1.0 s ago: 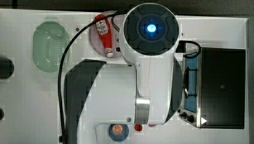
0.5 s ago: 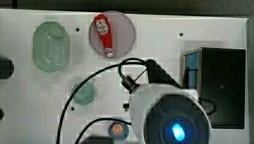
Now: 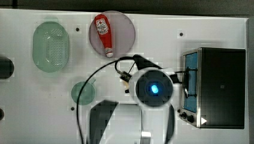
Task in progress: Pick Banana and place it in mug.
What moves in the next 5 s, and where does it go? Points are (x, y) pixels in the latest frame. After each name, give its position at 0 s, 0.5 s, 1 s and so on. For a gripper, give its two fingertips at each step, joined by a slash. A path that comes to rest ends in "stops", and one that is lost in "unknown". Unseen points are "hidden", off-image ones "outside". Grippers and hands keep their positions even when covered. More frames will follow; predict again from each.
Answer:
yellow peeled banana: (134, 86) hidden hidden hidden hidden hidden hidden (85, 101) (82, 97) (84, 94) hidden
gripper: (150, 90)/(130, 77) (143, 92)/(126, 93) (140, 83)/(125, 89) (137, 84)/(129, 87) (139, 85)/(132, 88) (141, 93)/(133, 96) (129, 79)/(119, 82) (94, 94)/(84, 96) (76, 94)/(67, 95) (84, 90)/(73, 91) (93, 86)/(74, 86)

